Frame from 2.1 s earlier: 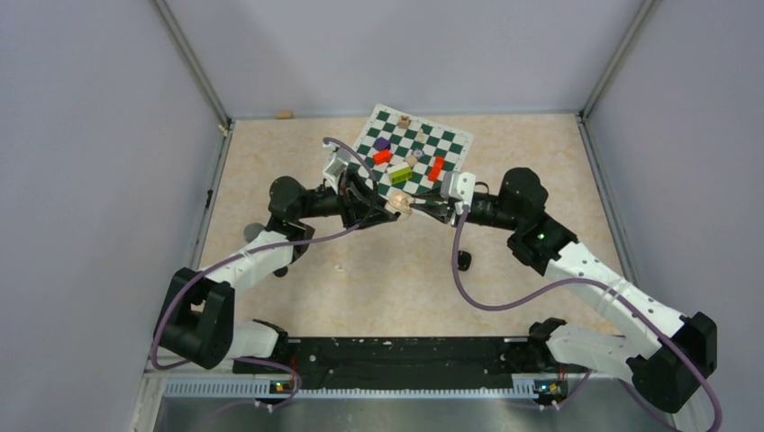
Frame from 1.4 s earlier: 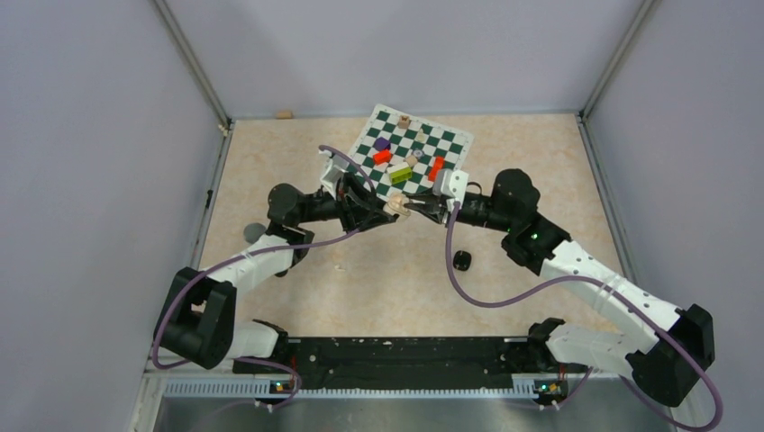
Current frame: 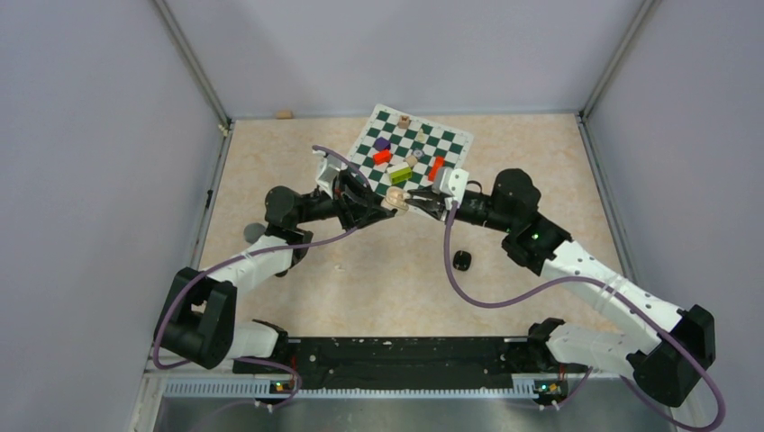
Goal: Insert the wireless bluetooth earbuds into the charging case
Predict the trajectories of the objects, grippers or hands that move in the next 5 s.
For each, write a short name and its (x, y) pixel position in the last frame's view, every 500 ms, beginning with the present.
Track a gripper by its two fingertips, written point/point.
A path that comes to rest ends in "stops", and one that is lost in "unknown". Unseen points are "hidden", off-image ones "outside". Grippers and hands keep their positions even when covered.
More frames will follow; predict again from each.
beige earbud charging case: (395, 199) (393, 197) (392, 195) (391, 195) (390, 196) (389, 196) (380, 193) (360, 183) (337, 168) (323, 160) (316, 156)
beige earbud one: (401, 200) (399, 198) (398, 196) (397, 196) (396, 198) (395, 200) (386, 196) (366, 187) (343, 171) (329, 162) (322, 159)
robot's left gripper: (393, 204)/(393, 211) (391, 202)/(392, 209) (391, 199)/(392, 206) (391, 202)/(392, 209) (390, 200)/(390, 207) (389, 199)/(389, 207) (382, 207)/(382, 217) (371, 203)/(372, 213) (334, 172)/(337, 181) (317, 159)/(321, 167) (308, 158)/(313, 166)
robot's right gripper: (405, 198)/(407, 193) (404, 195)/(405, 190) (404, 190)/(406, 185) (401, 194)/(402, 190) (399, 207)/(403, 192) (404, 202)/(416, 168) (413, 190)/(433, 149) (404, 203)/(411, 155) (391, 212)/(401, 176) (368, 238)/(376, 216) (348, 244)/(358, 226)

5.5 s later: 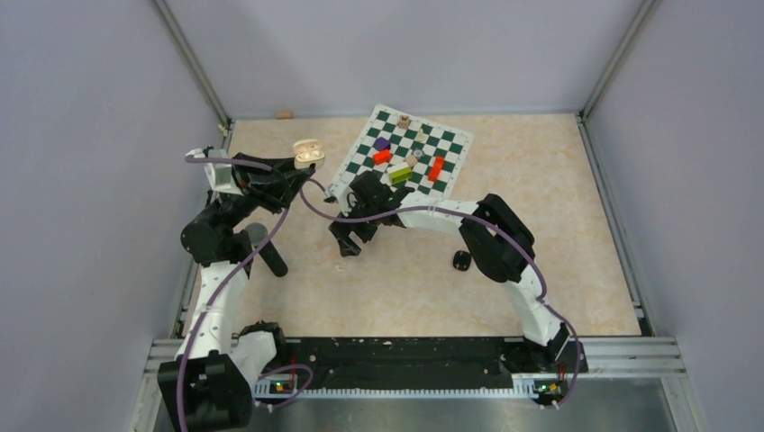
beige earbud charging case: (308, 153) (308, 153) (308, 154) (308, 154) (308, 155) (308, 155) (308, 157) (303, 154) (290, 147) stops
beige earbud one: (314, 156) (314, 157) (314, 157) (314, 157) (314, 158) (314, 158) (314, 159) (309, 157) (296, 149) stops
beige earbud two: (338, 266) hidden hidden hidden hidden hidden (356, 263) stops
robot's left gripper: (307, 158)/(312, 166) (307, 159)/(311, 167) (307, 160)/(311, 168) (307, 160)/(311, 168) (307, 161)/(311, 168) (307, 161)/(311, 168) (307, 161)/(311, 169) (302, 159)/(306, 165) (290, 155)/(294, 160) stops
robot's right gripper: (342, 255)/(355, 234) (337, 262)/(351, 239) (331, 275)/(343, 250) (334, 266)/(345, 240) (339, 259)/(349, 235) (352, 254)/(361, 231) (372, 245)/(381, 224) (373, 243)/(380, 220) (373, 239)/(380, 215) (365, 239)/(375, 219) (365, 229)/(375, 215)

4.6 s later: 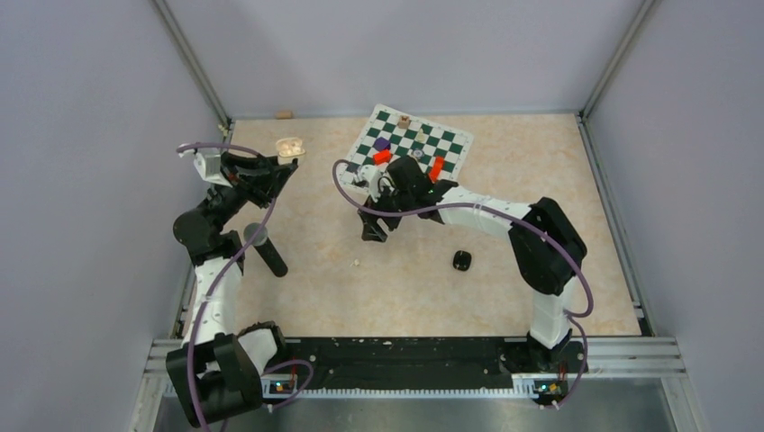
robot's right gripper: (363, 237)/(374, 217) (362, 232)/(371, 219) (356, 250)/(365, 240) (395, 225)/(404, 202) (426, 231)/(437, 209) (425, 235)/(435, 213) (425, 235)/(435, 213) (415, 223)/(428, 202) (391, 194)/(402, 179) (359, 226)/(368, 217) (354, 249)/(363, 239)

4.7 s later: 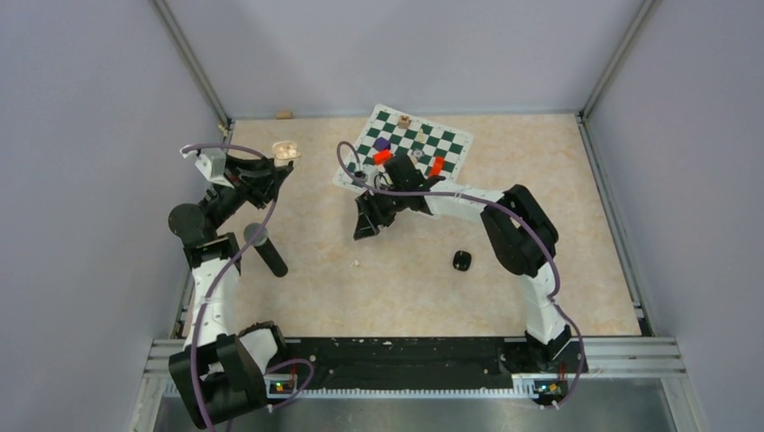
beige earbud charging case: (285, 152) (284, 152) (284, 150) (284, 150) (313, 163) (342, 176) (371, 189) (375, 194) (377, 197) stops
beige earbud one: (291, 154) (290, 154) (290, 153) (290, 153) (318, 166) (347, 179) (374, 193) hidden hidden hidden hidden
robot's left gripper: (284, 159)/(290, 164) (283, 158)/(289, 164) (283, 158)/(289, 164) (283, 158)/(289, 164) (288, 159)/(294, 165) (331, 171)/(335, 177) (367, 196)/(370, 202) (373, 200)/(375, 206) (374, 201)/(376, 208) stops
robot's right gripper: (355, 237)/(364, 228) (351, 263)/(359, 251) (352, 266)/(358, 257) (355, 263)/(357, 260) (364, 250)/(365, 247) (396, 169)/(399, 165) (401, 173)/(403, 169) (381, 193)/(383, 189) (381, 192)/(383, 188) (379, 194)/(381, 190) (379, 199)/(381, 194)

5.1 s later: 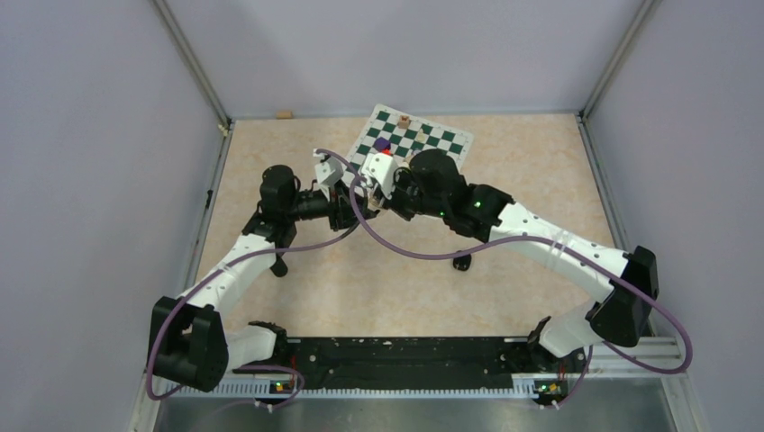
beige earbud charging case: (375, 202) (375, 205) (376, 207) (373, 202) (371, 198) (370, 199) (372, 207) (377, 196) (396, 223) (405, 234) (408, 235)
robot's left gripper: (375, 206)/(377, 213) (376, 209)/(378, 216) (376, 208)/(377, 215) (374, 204)/(375, 211) (368, 203)/(370, 211) (367, 203)/(368, 211) (370, 210)/(371, 218) (374, 200)/(377, 206) (391, 227)/(395, 230) (400, 238)/(404, 241) (392, 231)/(409, 247)
robot's right gripper: (379, 200)/(380, 196) (377, 204)/(380, 195) (376, 206)/(381, 191) (371, 205)/(380, 178) (390, 180)/(407, 147) (383, 182)/(400, 151) (377, 201)/(388, 170) (421, 189)/(446, 150) (457, 169)/(492, 147) (461, 165)/(498, 144) (472, 164)/(510, 142)

